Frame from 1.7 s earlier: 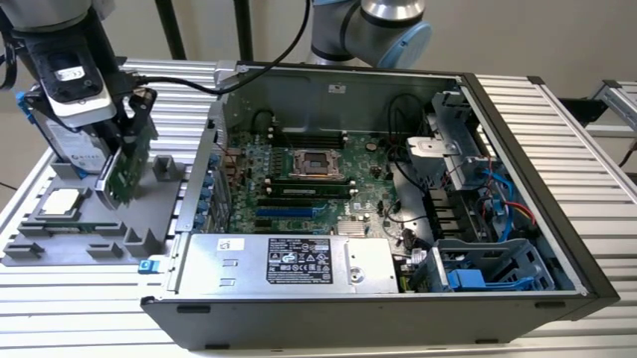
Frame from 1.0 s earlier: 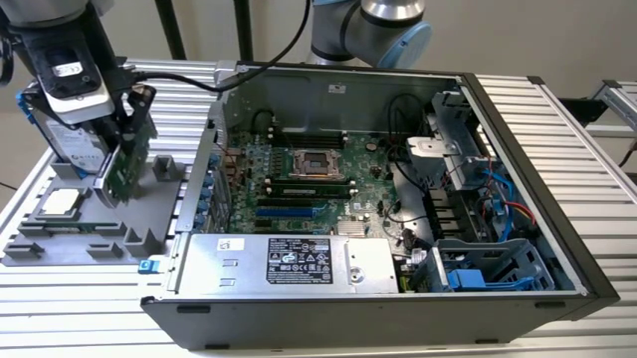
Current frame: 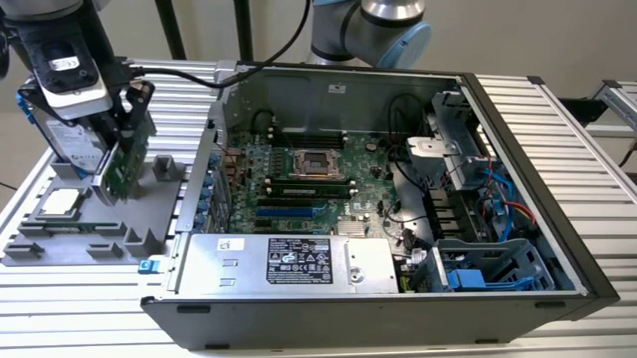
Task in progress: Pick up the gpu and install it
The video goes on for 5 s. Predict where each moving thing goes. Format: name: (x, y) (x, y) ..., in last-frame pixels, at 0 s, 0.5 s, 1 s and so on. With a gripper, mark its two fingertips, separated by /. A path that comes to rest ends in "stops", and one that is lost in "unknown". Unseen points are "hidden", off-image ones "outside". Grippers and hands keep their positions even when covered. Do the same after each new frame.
green graphics card: (123, 156) (123, 155) (122, 153) (120, 151) (119, 149) (118, 146) (117, 143) (116, 141) (115, 138) stops
gripper: (122, 148)/(122, 148) (122, 146)/(122, 146) (121, 144)/(121, 144) (119, 142)/(119, 142) (118, 139)/(118, 139) (116, 136)/(116, 136) (115, 134)/(115, 134) (114, 131)/(114, 131) stops

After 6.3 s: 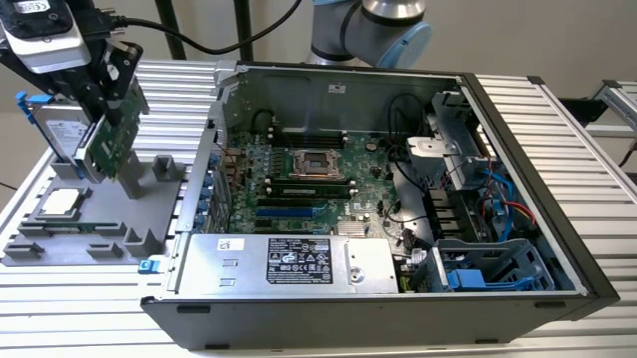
green graphics card: (111, 130) (110, 127) (108, 123) (107, 119) (104, 115) (102, 112) (100, 109) (98, 104) (95, 101) (98, 100) (102, 100)
gripper: (110, 122)/(110, 122) (108, 118)/(108, 118) (106, 114)/(106, 114) (104, 111)/(104, 111) (102, 107)/(102, 107) (100, 103)/(100, 103) (98, 99)/(98, 99) (96, 95)/(96, 95) (94, 91)/(94, 91) (94, 90)/(94, 90) (101, 90)/(101, 90)

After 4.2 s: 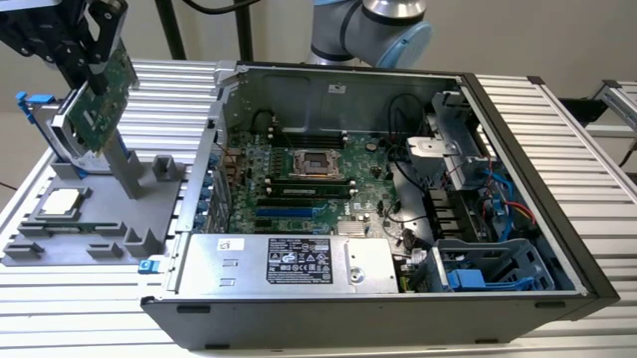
green graphics card: (95, 99) (100, 100) (104, 101) (109, 102) (114, 102) (117, 102) (121, 103) (125, 103) (128, 103) (132, 104) (135, 104)
gripper: (94, 90)/(94, 90) (96, 90)/(96, 90) (104, 91)/(104, 91) (110, 91)/(110, 91) (114, 91)/(114, 91) (117, 91)/(117, 91) (120, 91)/(120, 91) (124, 91)/(124, 91) (129, 91)/(129, 91) (132, 91)/(132, 91) (135, 91)/(135, 91)

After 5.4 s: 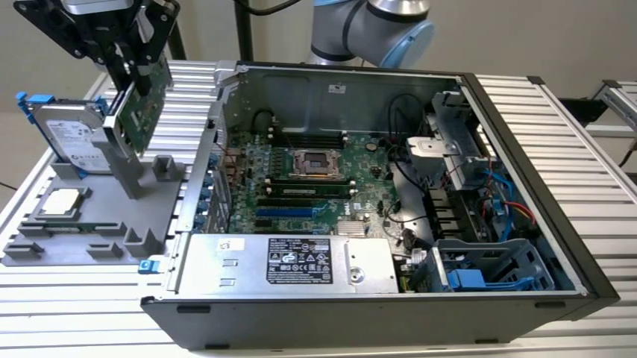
green graphics card: (137, 104) (141, 104) (144, 104) (148, 105) (151, 105) (153, 106) (156, 106) (158, 106) (160, 106) (162, 106) (166, 106)
gripper: (138, 91)/(138, 91) (141, 91)/(141, 91) (144, 92)/(144, 92) (147, 92)/(147, 92) (150, 92)/(150, 92) (153, 92)/(153, 92) (156, 92)/(156, 92) (159, 92)/(159, 92) (162, 92)/(162, 92) stops

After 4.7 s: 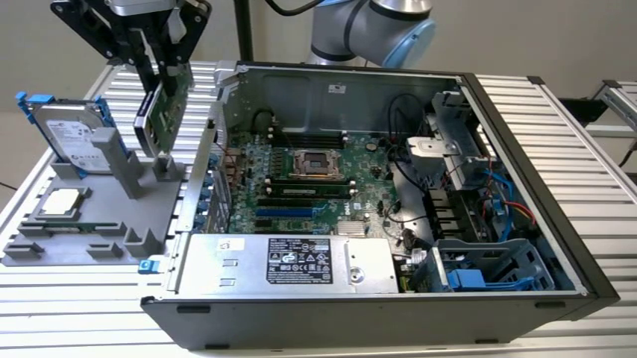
green graphics card: (163, 106) (168, 106) (174, 106) (179, 106) (184, 106) (189, 106) (194, 106) (199, 106) (204, 106) (208, 106) (213, 107)
gripper: (165, 92)/(165, 92) (167, 92)/(167, 92) (173, 92)/(173, 92) (180, 93)/(180, 93) (186, 93)/(186, 93) (191, 93)/(191, 93) (196, 93)/(196, 93) (201, 94)/(201, 94) (206, 94)/(206, 94) (211, 94)/(211, 94) (216, 94)/(216, 94)

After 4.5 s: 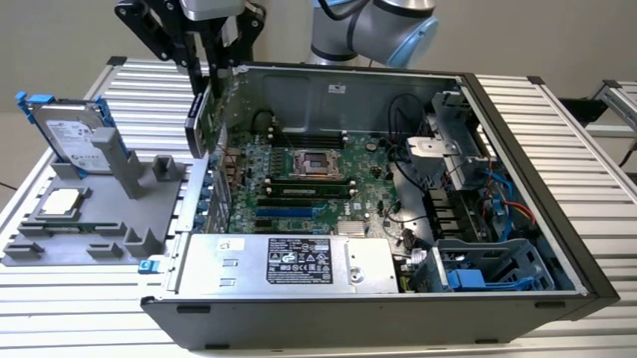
green graphics card: (208, 106) (213, 107) (217, 107) (222, 107) (227, 107) (231, 107) (235, 107) (239, 107) (244, 108) (248, 108) (252, 108)
gripper: (211, 94)/(211, 94) (216, 94)/(216, 94) (221, 94)/(221, 94) (225, 94)/(225, 94) (230, 94)/(230, 94) (235, 95)/(235, 95) (239, 95)/(239, 95) (244, 95)/(244, 95) (249, 95)/(249, 95) (253, 95)/(253, 95) (258, 95)/(258, 95)

